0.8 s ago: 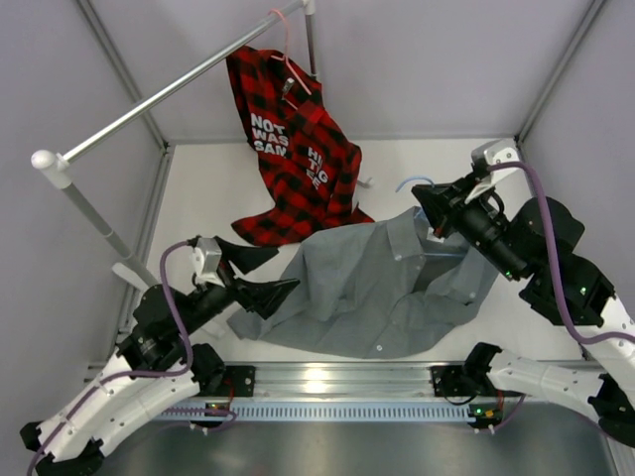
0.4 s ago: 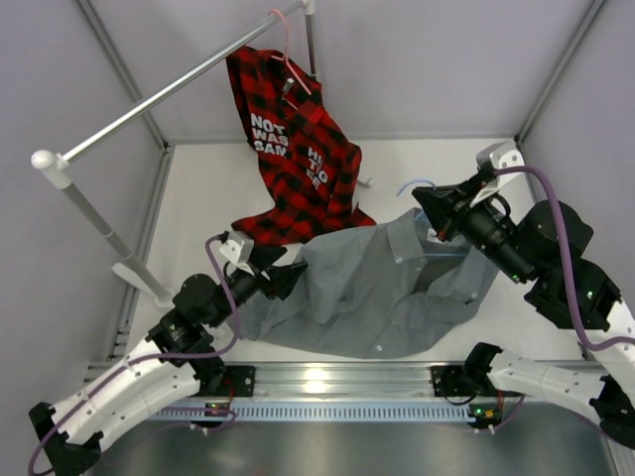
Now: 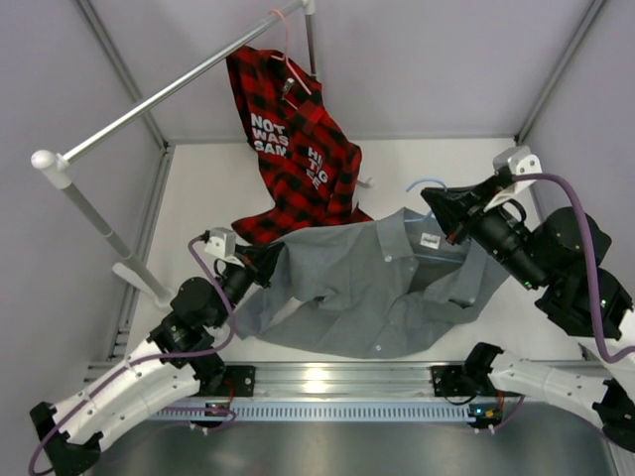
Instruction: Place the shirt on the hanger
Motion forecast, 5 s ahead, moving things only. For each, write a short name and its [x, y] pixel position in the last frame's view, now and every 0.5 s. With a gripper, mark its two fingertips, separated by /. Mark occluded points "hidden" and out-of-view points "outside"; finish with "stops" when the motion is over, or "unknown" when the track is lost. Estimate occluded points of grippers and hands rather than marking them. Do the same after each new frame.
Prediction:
grey button-up shirt: [371, 286] [369, 282] [369, 284] [369, 288] [368, 295] [369, 299] [362, 301] [357, 310] [355, 312] [355, 312] [358, 303]
light blue hanger: [429, 234] [427, 229] [425, 231] [423, 234] [412, 245] [405, 253] [386, 258] [374, 273] [368, 278] [368, 277] [371, 256]
robot's left gripper: [281, 241]/[281, 241] [271, 232]/[271, 232] [238, 221]/[274, 224] [344, 196]/[359, 239] [371, 228]/[371, 269] [377, 256]/[377, 257] [364, 258]/[363, 259] [353, 276]/[352, 277] [350, 279]/[350, 280] [349, 278]/[348, 280] [327, 212]/[339, 250]
robot's right gripper: [424, 189]/[425, 188] [425, 185]/[426, 184] [420, 182]/[421, 181] [411, 190]/[413, 189] [396, 208]/[397, 207] [388, 219]/[389, 218] [403, 248]/[426, 210] [429, 302]/[442, 260] [405, 305]/[407, 288] [411, 305]/[411, 303] [416, 282]/[416, 280]

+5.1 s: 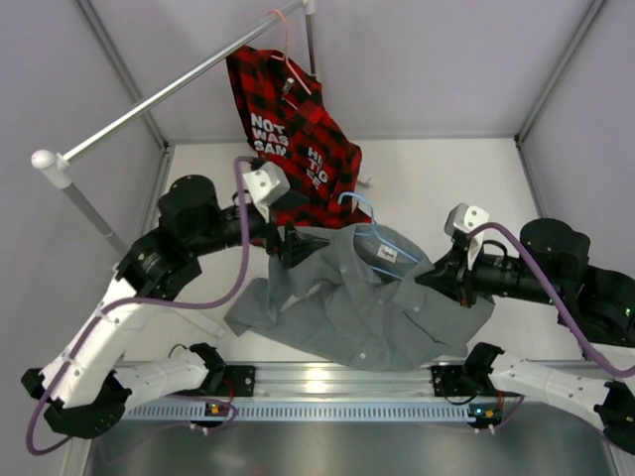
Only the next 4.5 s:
grey button-up shirt: [359, 300] [329, 250] [286, 218] [245, 208] [240, 216] [241, 228] stops
light blue hanger: [372, 250] [344, 188] [260, 141] [202, 117] [194, 127] [195, 144] stops
robot's left gripper: [308, 201]/[328, 239] [265, 256]/[286, 293] [234, 246]/[265, 276] [226, 242]/[259, 267] [217, 239]/[253, 260] [181, 237]/[221, 239] [170, 249]/[210, 242] [167, 254]/[205, 245] [173, 254]/[211, 248] unknown
robot's right gripper: [415, 277]/[415, 275] [380, 226]/[381, 224] [291, 187]/[292, 186] [224, 156]/[225, 155] [219, 167]/[221, 166] [242, 191]/[273, 166] [434, 217]/[480, 215] [472, 239]/[518, 243] [465, 242]/[511, 245] unknown

